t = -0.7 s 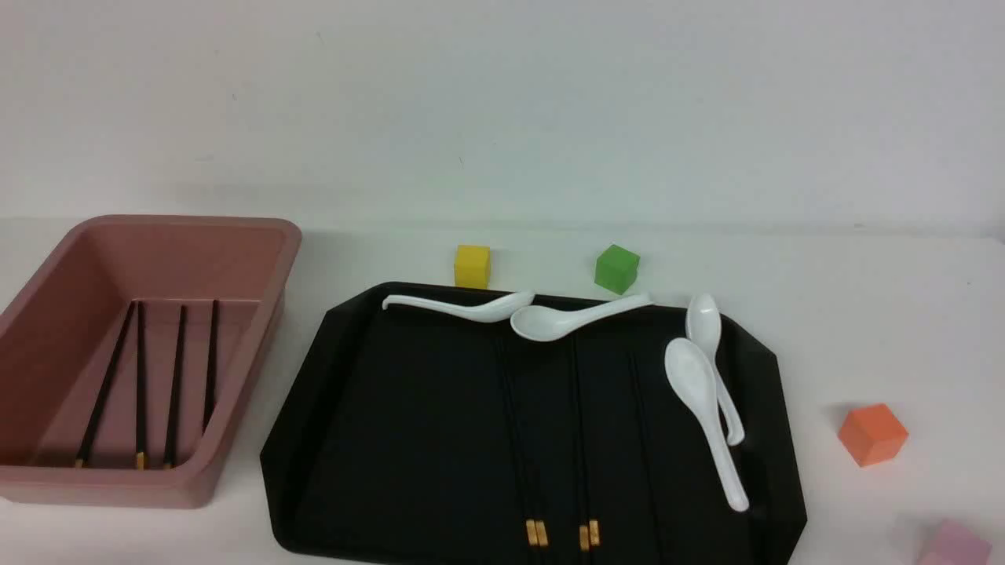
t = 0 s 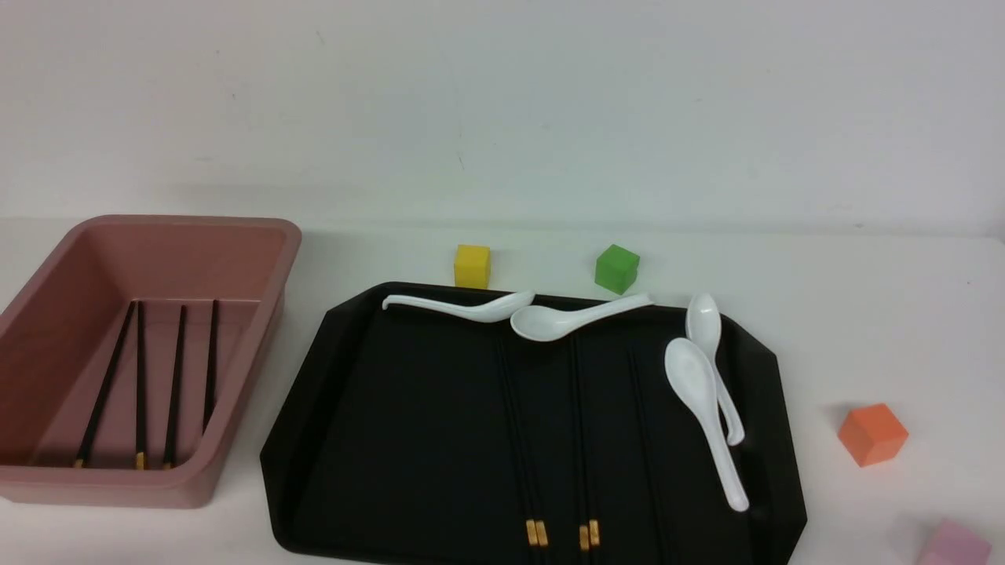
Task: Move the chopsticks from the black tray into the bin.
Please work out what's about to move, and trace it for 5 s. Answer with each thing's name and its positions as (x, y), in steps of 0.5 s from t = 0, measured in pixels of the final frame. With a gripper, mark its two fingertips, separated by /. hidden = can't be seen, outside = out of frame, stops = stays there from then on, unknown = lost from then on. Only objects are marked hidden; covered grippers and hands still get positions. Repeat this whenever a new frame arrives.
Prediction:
black chopstick pair with gold bands: (520, 446) (520, 446) (520, 446) (520, 446) (520, 446) (520, 446) (517, 446) (514, 446) (357, 384) (162, 306) (151, 331)
robot's left gripper: outside outside outside (273, 485)/(273, 485) (490, 482)/(501, 478) (502, 461)/(546, 443) (500, 491)/(538, 478) (511, 493)/(525, 489) (492, 358)/(510, 356) (107, 316)/(127, 311) (145, 372)/(166, 368)

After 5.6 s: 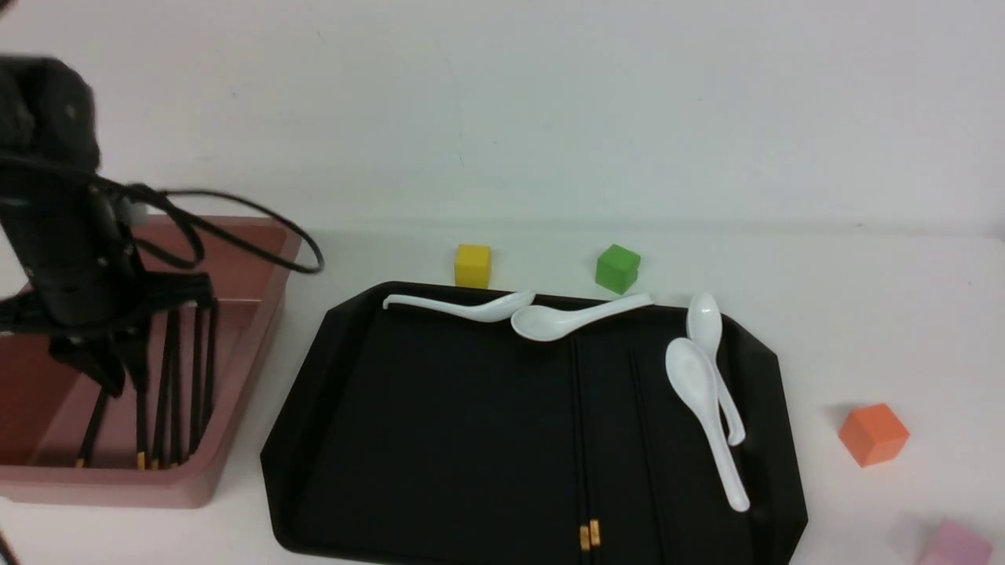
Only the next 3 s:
robot's left gripper: (122, 385)/(141, 382) (45, 384)/(45, 384) outside outside outside outside outside

